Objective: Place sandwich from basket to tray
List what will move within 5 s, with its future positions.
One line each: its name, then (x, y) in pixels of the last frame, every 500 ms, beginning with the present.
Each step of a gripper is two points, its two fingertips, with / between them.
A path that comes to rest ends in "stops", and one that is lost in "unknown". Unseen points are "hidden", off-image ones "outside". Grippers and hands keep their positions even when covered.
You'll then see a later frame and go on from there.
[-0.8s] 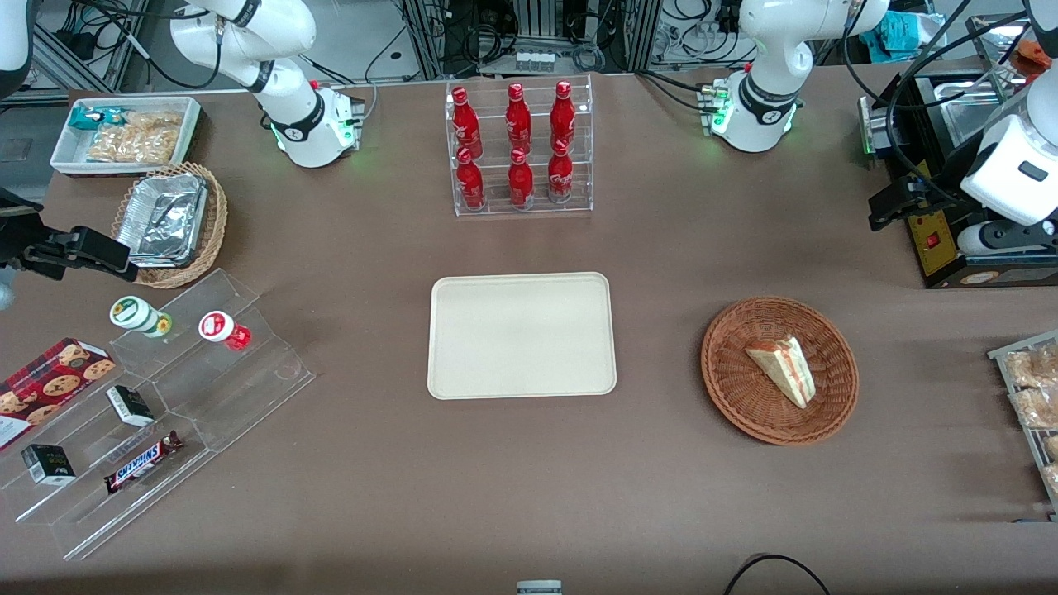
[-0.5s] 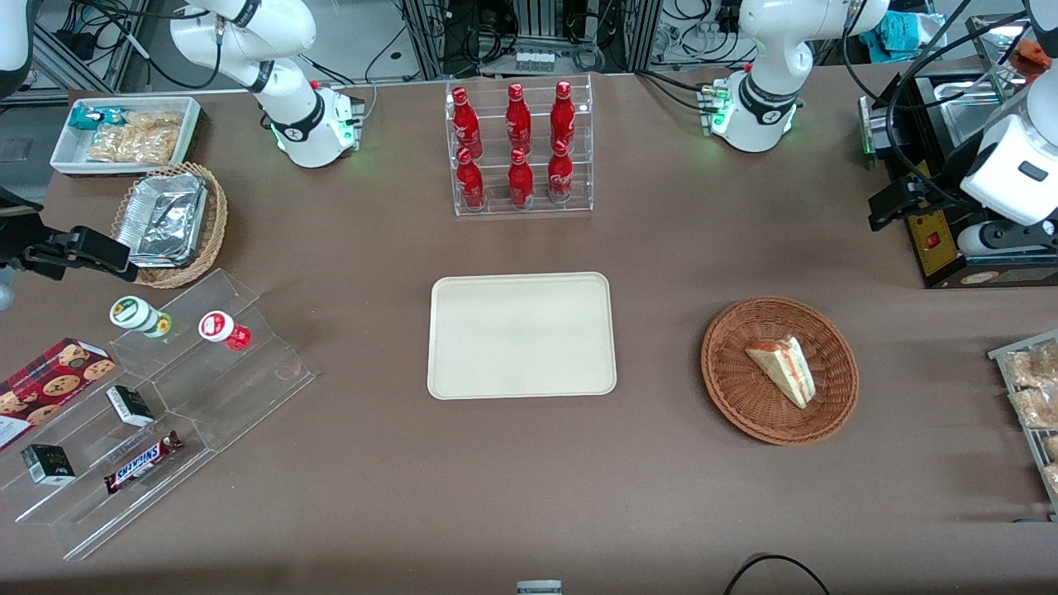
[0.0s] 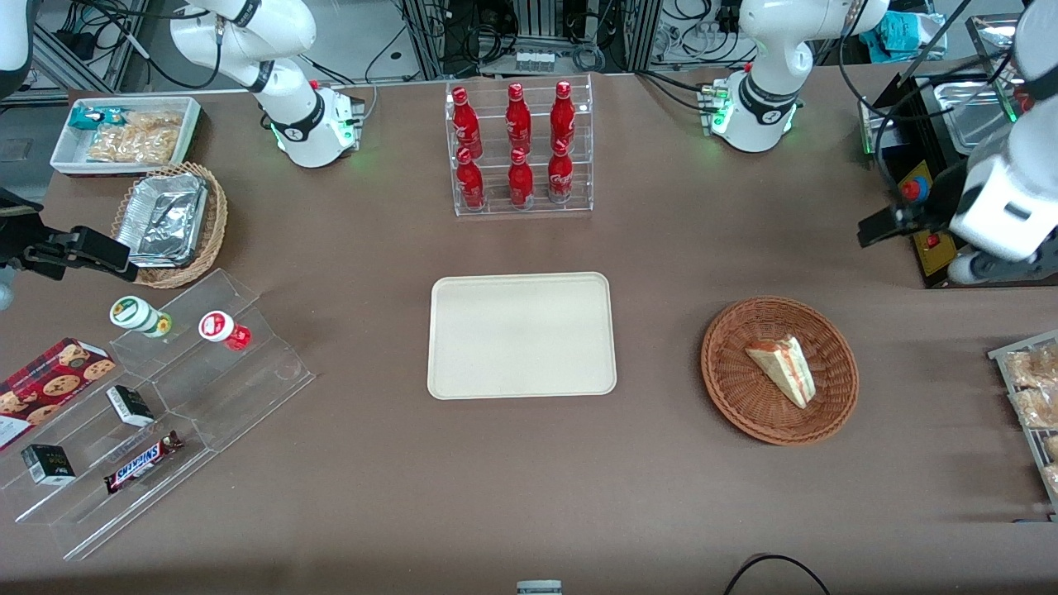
triangular sandwich: (784, 367) (784, 367) (784, 367) (783, 367) (782, 367) (710, 350) hidden hidden hidden (526, 326) (526, 326)
gripper: (863, 241)/(926, 228) (812, 321)/(861, 302) (781, 368)/(820, 344) (775, 377)/(808, 351) (779, 370)/(793, 358) (725, 348)/(744, 338) (585, 321)/(606, 317) (525, 318)/(544, 318) (511, 319)/(539, 319) (534, 325)/(584, 322) (673, 299)/(730, 298)

